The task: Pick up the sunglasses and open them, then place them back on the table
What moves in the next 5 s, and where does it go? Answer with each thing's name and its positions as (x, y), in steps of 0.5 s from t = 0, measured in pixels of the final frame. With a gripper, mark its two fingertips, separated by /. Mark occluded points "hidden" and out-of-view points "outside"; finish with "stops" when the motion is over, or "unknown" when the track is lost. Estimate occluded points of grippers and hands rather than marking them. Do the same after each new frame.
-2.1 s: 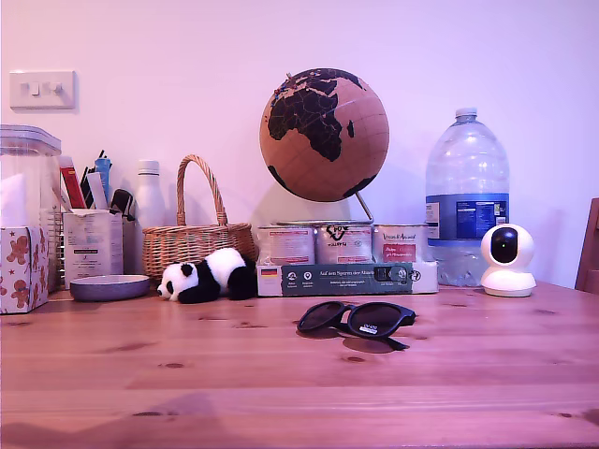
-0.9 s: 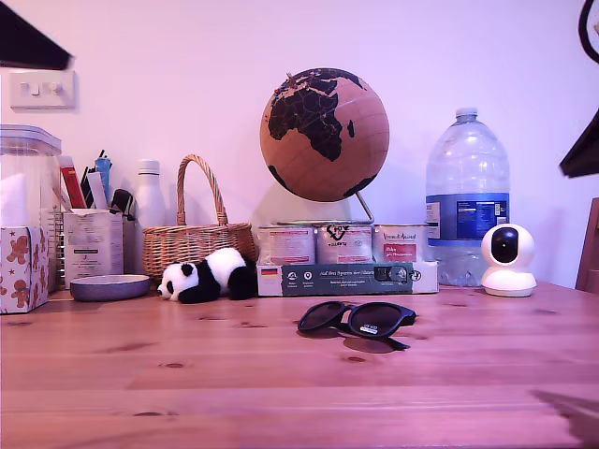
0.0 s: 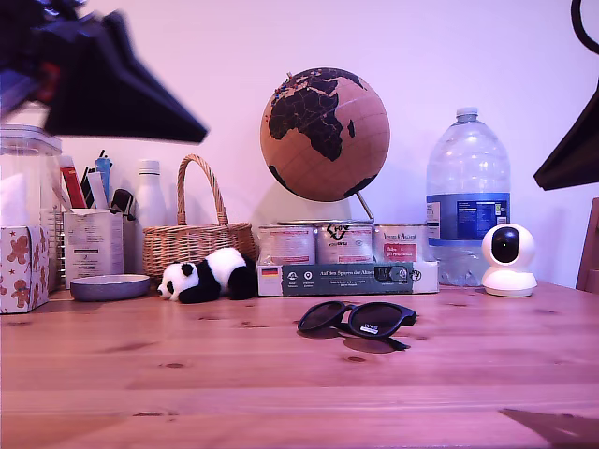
robot's left gripper: (201, 135)/(201, 135) (276, 149)/(270, 168) (321, 200)/(313, 226) (359, 245)/(351, 269) (360, 267)/(353, 290) (350, 285)/(341, 308) (358, 280)/(349, 303) (363, 298)/(354, 322) (362, 312)/(353, 334) (361, 317)/(358, 325) (363, 317)/(359, 326)

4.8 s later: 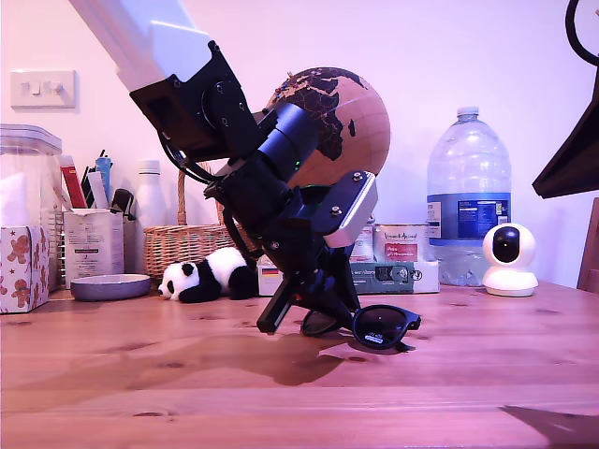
black sunglasses: (361, 326) (356, 326) (345, 291) (349, 254) (336, 204) (322, 222) (299, 315) (320, 247) (326, 237) (327, 244) (324, 250)
robot's left gripper: (364, 317)/(360, 325) (357, 317)/(353, 324) (339, 290)/(338, 292) (351, 259)/(350, 261) (329, 192)/(328, 194) (329, 182)/(329, 183) (296, 305)/(295, 308) (319, 222)/(318, 225) (318, 228)/(318, 231) (318, 236)/(318, 239) (310, 243)/(309, 246)
robot's right gripper: (535, 190)/(536, 191) (528, 178)/(529, 179) (523, 198)/(524, 199) (478, 181)/(479, 182) (472, 188)/(473, 189) (483, 210)/(485, 210) (465, 197)/(466, 197) (414, 267)/(415, 269) (410, 267)/(415, 271) (403, 272)/(408, 279) (412, 279)/(417, 286)

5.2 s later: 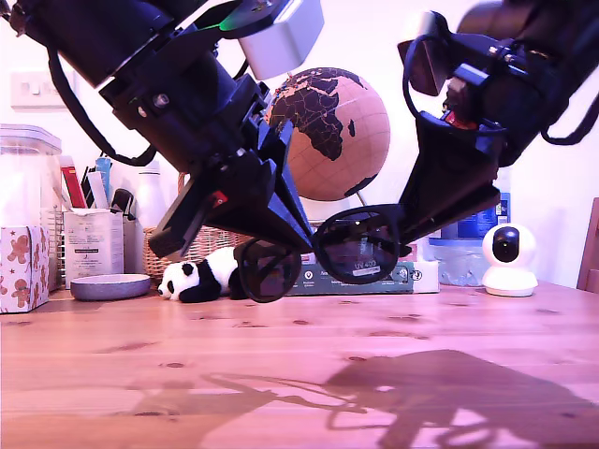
black sunglasses: (322, 253) (321, 253) (322, 253) (325, 250) (330, 247) (348, 241) (368, 218) (390, 219) (397, 217) (380, 223) (358, 230)
robot's left gripper: (312, 244)/(312, 247) (312, 244)/(312, 248) (312, 245)/(311, 248) (316, 242)/(315, 245) (321, 238)/(321, 241) (338, 235)/(338, 239) (356, 212)/(355, 215) (381, 213)/(380, 217) (389, 214)/(389, 218) (365, 219)/(364, 222) (344, 222)/(343, 225)
robot's right gripper: (391, 238)/(397, 244) (402, 251)/(407, 257) (414, 257)/(419, 264) (400, 252)/(406, 258) (393, 253)/(399, 256) (390, 250)/(396, 253) (387, 258)/(392, 258) (382, 255)/(388, 253) (378, 247)/(388, 242) (383, 254)/(395, 248) (401, 268)/(414, 260)

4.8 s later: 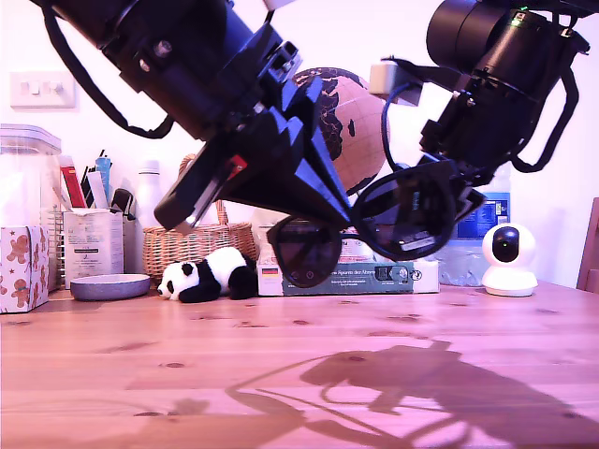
black sunglasses: (363, 224) (346, 245) (358, 283) (365, 273) (366, 276) (372, 276) (372, 274) (374, 268) (374, 268) (371, 277) (365, 280)
robot's left gripper: (351, 220)/(351, 223) (334, 240)/(333, 243) (345, 271)/(343, 275) (351, 259)/(350, 262) (352, 263)/(350, 267) (357, 265)/(355, 268) (356, 263)/(355, 267) (359, 258)/(358, 261) (360, 258)/(358, 262) (358, 266)/(356, 270) (342, 270)/(341, 273)
robot's right gripper: (390, 260)/(403, 253) (410, 246)/(428, 244) (403, 190)/(431, 209) (383, 241)/(412, 258) (371, 250)/(400, 265) (374, 251)/(403, 266) (369, 233)/(398, 251) (371, 236)/(399, 253) (375, 266)/(404, 279) (394, 275)/(422, 281) (397, 276)/(427, 280)

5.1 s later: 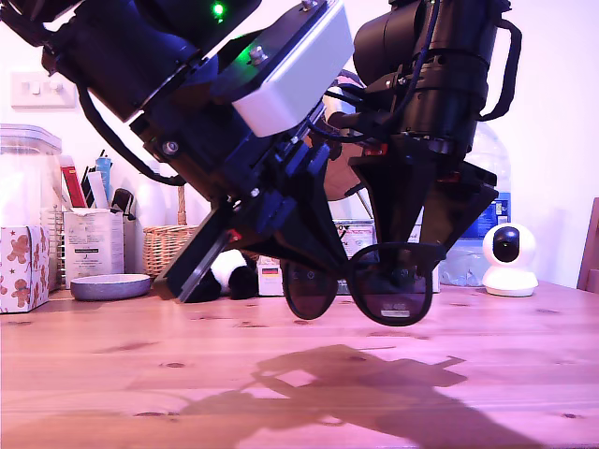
black sunglasses: (364, 281) (345, 277) (325, 275) (321, 274) (315, 273) (313, 279) (303, 296) (297, 324) (297, 348) (290, 350) (290, 350)
robot's left gripper: (340, 270)/(339, 273) (324, 268)/(322, 271) (308, 268)/(306, 271) (305, 268)/(304, 271) (297, 266)/(296, 269) (314, 267)/(312, 270) (295, 277)/(293, 280) (262, 300)/(259, 303) (263, 335)/(259, 339) (246, 323)/(227, 341) (249, 310)/(226, 332)
robot's right gripper: (396, 275)/(427, 279) (439, 275)/(472, 277) (429, 270)/(462, 272) (456, 265)/(489, 267) (487, 267)/(522, 268) (489, 268)/(524, 270) (482, 265)/(516, 267) (478, 263)/(511, 265) stops

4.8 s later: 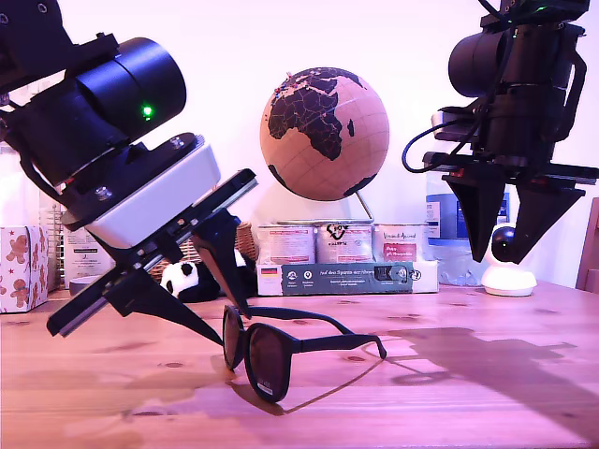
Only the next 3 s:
robot's left gripper: (250, 321)/(227, 344) (240, 239)/(229, 252) (226, 151)/(226, 151) (223, 132)/(223, 132) (194, 123)/(194, 123) (131, 87)/(131, 87) (70, 130)/(70, 130)
robot's right gripper: (479, 264)/(512, 265) (479, 261)/(501, 262) (480, 257)/(480, 257) (455, 225)/(455, 225) (467, 72)/(468, 72) (549, 111)/(550, 111) outside

